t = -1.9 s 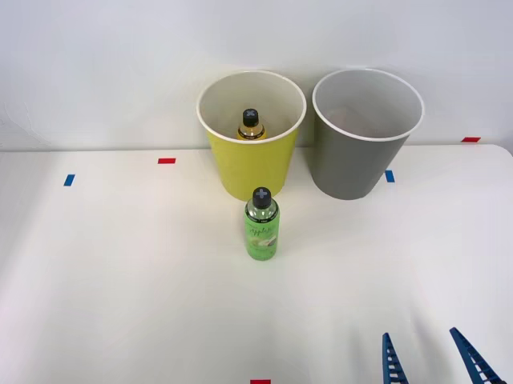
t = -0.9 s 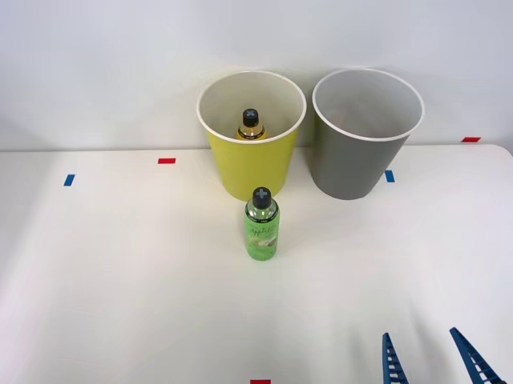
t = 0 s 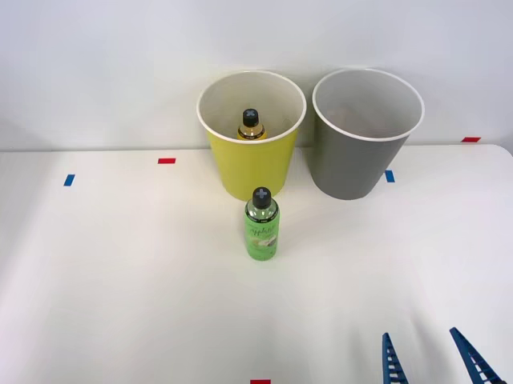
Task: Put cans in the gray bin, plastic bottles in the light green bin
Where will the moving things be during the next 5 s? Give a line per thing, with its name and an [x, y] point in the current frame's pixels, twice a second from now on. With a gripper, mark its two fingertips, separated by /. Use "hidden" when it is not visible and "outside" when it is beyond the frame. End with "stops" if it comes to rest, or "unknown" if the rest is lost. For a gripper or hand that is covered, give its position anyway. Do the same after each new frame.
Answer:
robot's right gripper: [389, 337]/[452, 333] [389, 337]/[452, 333] [389, 337]/[452, 333] [389, 337]/[452, 333] [389, 337]/[452, 333] [390, 342]/[452, 337] [357, 336]/[419, 312] [324, 322]/[385, 292] [301, 288]/[357, 260] [274, 262]/[324, 235] [254, 242]/[301, 216]

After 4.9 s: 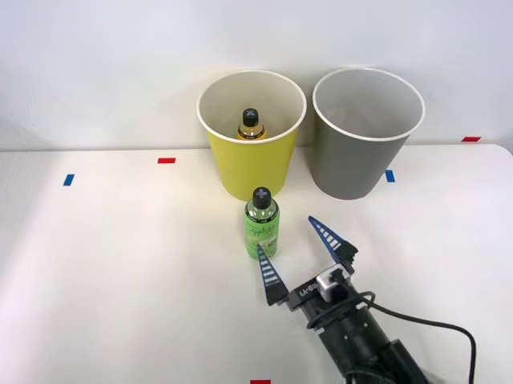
green plastic bottle: [262, 226] [262, 226] [262, 226] [268, 225] [279, 215] [292, 193] [281, 124] [257, 83] [238, 46] [235, 50] [238, 108]
robot's right gripper: [262, 247]/[309, 221] [238, 225]/[284, 200] [231, 217]/[277, 192] [250, 207]/[265, 199] [265, 210]/[274, 205] [278, 176]/[288, 171] [266, 103]/[278, 99] [244, 36]/[257, 34] [225, 13]/[236, 12] [224, 1]/[236, 0] [204, 3]/outside

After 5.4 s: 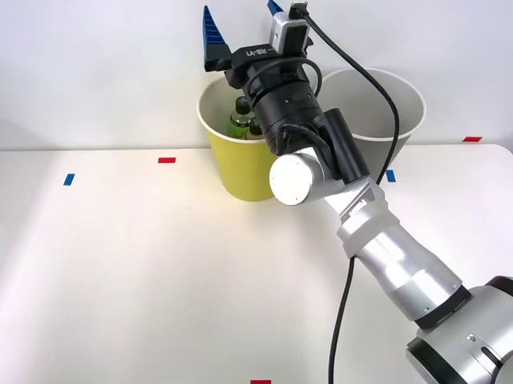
robot's right gripper: [208, 8]/[268, 2] [226, 10]/[290, 3] [308, 108]/[366, 98] [392, 199]/[451, 200] [413, 241]/[474, 250] [414, 255]/[479, 262] [403, 288]/[469, 292] [382, 307]/[438, 316] [377, 318]/[437, 320] [380, 319]/[445, 319] [389, 330]/[461, 333]

